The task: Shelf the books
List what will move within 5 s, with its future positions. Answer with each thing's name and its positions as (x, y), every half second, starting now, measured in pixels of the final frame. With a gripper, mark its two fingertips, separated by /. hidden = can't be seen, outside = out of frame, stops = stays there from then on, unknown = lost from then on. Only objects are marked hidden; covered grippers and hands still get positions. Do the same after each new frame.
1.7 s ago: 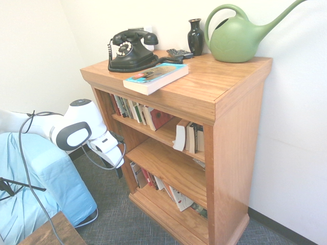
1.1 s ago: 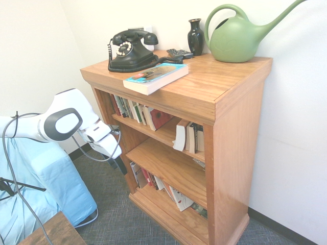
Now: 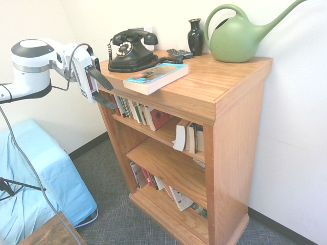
blue paperback book: (156, 78) (156, 78) (157, 78) (158, 78) (159, 78) (160, 76) (161, 74) (158, 75) (137, 88) (116, 102) (102, 115)
gripper: (92, 97)/(99, 114) (110, 88)/(117, 108) (119, 87)/(124, 106) (124, 82)/(130, 102) (131, 82)/(136, 102) (133, 85)/(138, 105) (135, 89)/(138, 102) (135, 90)/(136, 93) (99, 92)/(100, 95) (71, 130)/(71, 130) (81, 154)/(81, 153)

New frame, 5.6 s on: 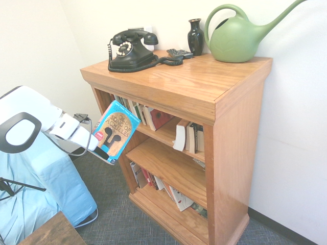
blue paperback book: (114, 132) (124, 134) (134, 136) (143, 138) (150, 133) (153, 129) (154, 125) (154, 121) stops
gripper: (93, 164)/(91, 163) (110, 168)/(108, 167) (120, 165)/(118, 164) (131, 166)/(129, 165) (138, 160)/(136, 159) (143, 154)/(141, 154) (144, 146)/(142, 146) (144, 143)/(141, 142) (142, 140)/(139, 139) (141, 141)/(139, 140) (141, 144)/(139, 143)

